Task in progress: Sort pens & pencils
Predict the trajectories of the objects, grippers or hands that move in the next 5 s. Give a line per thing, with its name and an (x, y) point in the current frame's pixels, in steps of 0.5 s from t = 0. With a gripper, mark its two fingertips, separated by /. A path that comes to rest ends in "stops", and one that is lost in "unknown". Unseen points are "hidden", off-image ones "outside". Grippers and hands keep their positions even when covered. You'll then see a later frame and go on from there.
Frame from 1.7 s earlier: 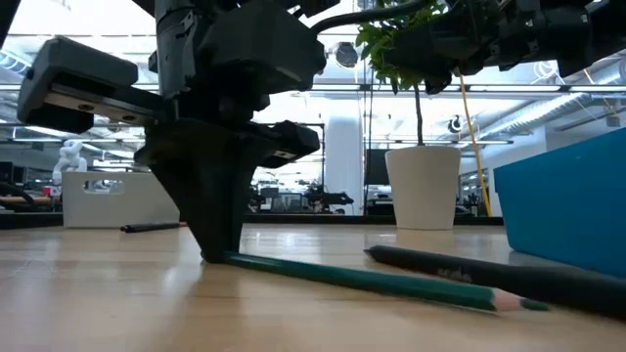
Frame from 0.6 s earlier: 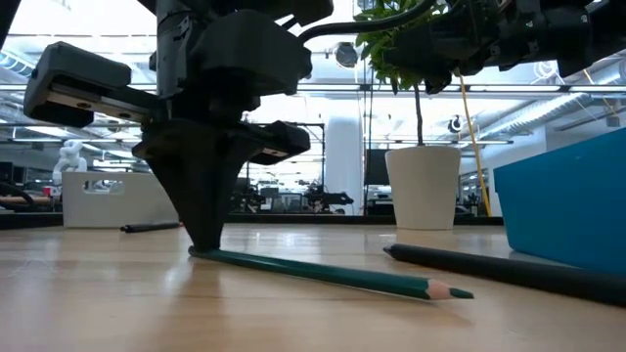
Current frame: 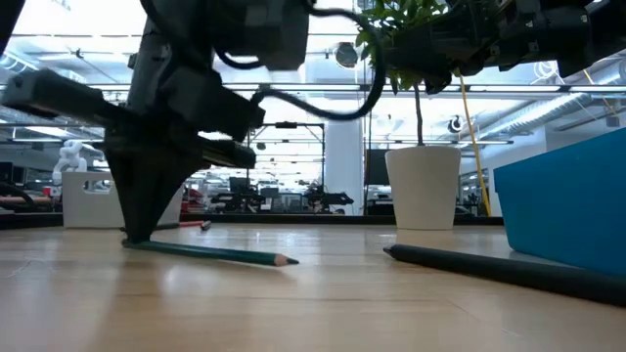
green pencil: (211, 253) (220, 251) (229, 248) (233, 247) (236, 247) (243, 245) stops
robot's left gripper: (143, 245)/(141, 245) (168, 244)/(157, 244) (219, 225)/(195, 226) (214, 245)/(189, 248) (214, 250)/(206, 250) (216, 250)/(214, 250) (215, 245)/(214, 245) (219, 235)/(219, 235) (226, 242)/(207, 243) (292, 214)/(267, 215) (340, 240)/(319, 248)

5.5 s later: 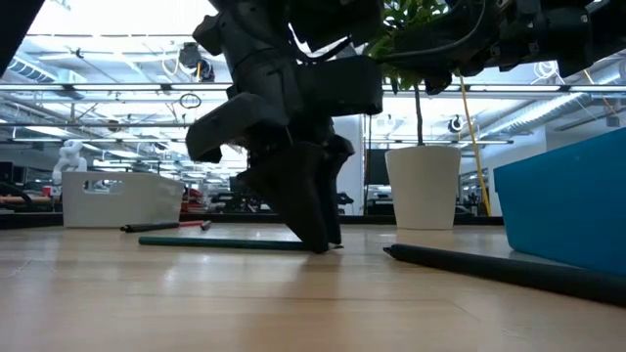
green pencil: (241, 244) (241, 244) (241, 244) (243, 242) (221, 242) (206, 242) stops
robot's left gripper: (324, 248)/(309, 254) (333, 249)/(330, 247) (323, 258)/(318, 262) (314, 256)/(314, 256) (305, 230)/(305, 230) (210, 208)/(210, 208) (111, 236)/(111, 236) (130, 228)/(130, 228) (103, 224)/(103, 224) (115, 229)/(115, 229) (158, 240)/(158, 240)

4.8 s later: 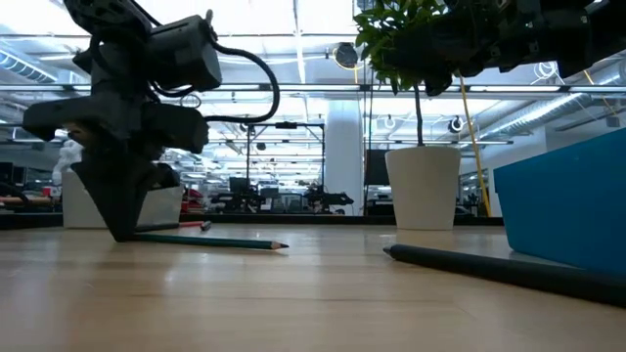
green pencil: (208, 242) (204, 241) (205, 244) (200, 242) (208, 241) (208, 241) (208, 241) (208, 241) (212, 227) (213, 222) (213, 222)
robot's left gripper: (126, 244)/(126, 244) (212, 225)/(212, 225) (181, 203)/(181, 203) (190, 208)/(190, 208) (179, 206)/(178, 206) (189, 195)/(188, 195) (196, 188)/(195, 188) (196, 188)/(194, 188) (196, 188)/(195, 188) (196, 189)/(193, 189) (189, 195)/(179, 190)
robot's right gripper: (391, 42)/(383, 56) (390, 41)/(383, 55) (390, 40)/(383, 54) (390, 41)/(383, 55) (363, 127)/(363, 128) (320, 193)/(320, 193) (299, 216)/(299, 216) (304, 227)/(304, 227) (308, 233)/(308, 233) stops

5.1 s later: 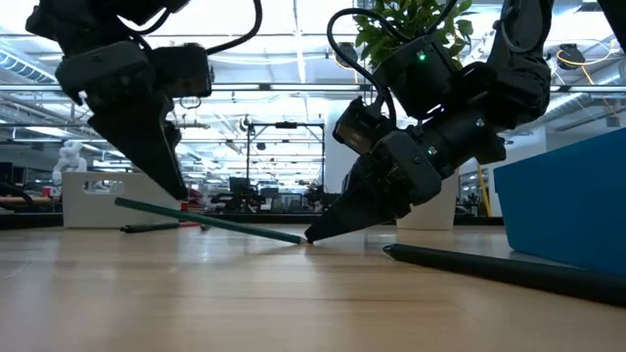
green pencil: (213, 222) (212, 224) (210, 227) (210, 220) (210, 221) (210, 221) (210, 221) (210, 221) (209, 220) (161, 59) (203, 3)
robot's left gripper: (183, 199)/(175, 190) (132, 219)/(131, 209) (137, 229)/(132, 225) (140, 225)/(134, 219) (170, 209)/(164, 201) (172, 199)/(165, 186) (160, 234)/(152, 227) (161, 239)/(159, 237) (152, 235)/(151, 234) (192, 109)/(192, 108) (234, 13)/(234, 12)
robot's right gripper: (310, 236)/(310, 236) (310, 235)/(310, 235) (308, 233)/(308, 233) (314, 242)/(314, 242) (315, 242)/(315, 242) (314, 242)/(314, 242) (313, 240)/(313, 240) (312, 239)/(312, 239) (308, 207)/(308, 208) (354, 108)/(347, 123) (384, 57)/(373, 78)

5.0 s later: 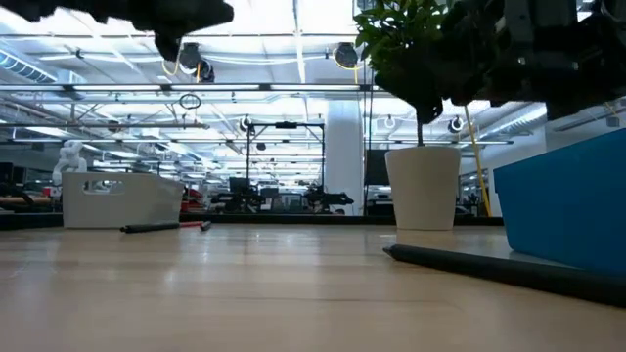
green pencil: (203, 3) (248, 14) (284, 23) (285, 17) (287, 21) (290, 25) (316, 25) (385, 35) (473, 63) hidden hidden
robot's left gripper: (234, 13)/(234, 12) (250, 45)/(250, 44) (277, 64)/(277, 62) (279, 54)/(279, 53) (280, 57)/(280, 56) (280, 66)/(280, 64) (274, 72)/(276, 52) (223, 33)/(219, 2) (217, 27)/outside (217, 31)/(213, 2) (217, 32)/(213, 4)
robot's right gripper: (384, 57)/(373, 78) (345, 31)/(344, 51) (307, 21)/(312, 48) (297, 13)/(304, 43) (282, 0)/(289, 32) (285, 19)/(285, 21) (294, 26)/(294, 27) outside (448, 4)/(447, 5) (605, 47)/(603, 49) outside

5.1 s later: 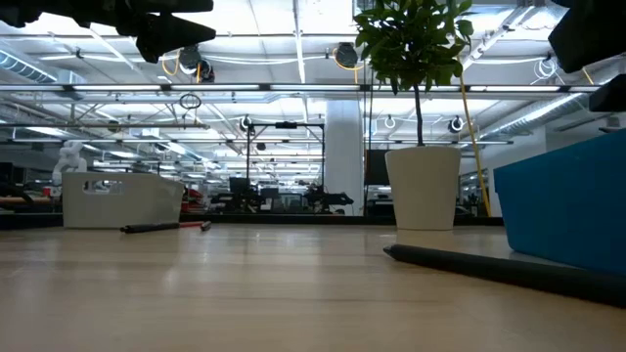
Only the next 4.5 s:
robot's left gripper: (217, 32)/(213, 4) (217, 33)/(213, 6) (216, 35)/(213, 7) (217, 41)/(213, 19) (217, 42)/(212, 25) (216, 44)/(214, 29) (215, 45)/(214, 29) (216, 42)/(214, 32) (211, 58)/(209, 39) (136, 113)/(90, 85)
robot's right gripper: outside outside (456, 55)/(442, 71) (379, 7)/(377, 23) (373, 26)/(375, 39) (373, 30)/(374, 45) (374, 36)/(374, 47) (374, 21)/(376, 23) (376, 13)/(377, 24) (374, 23)/(374, 43)

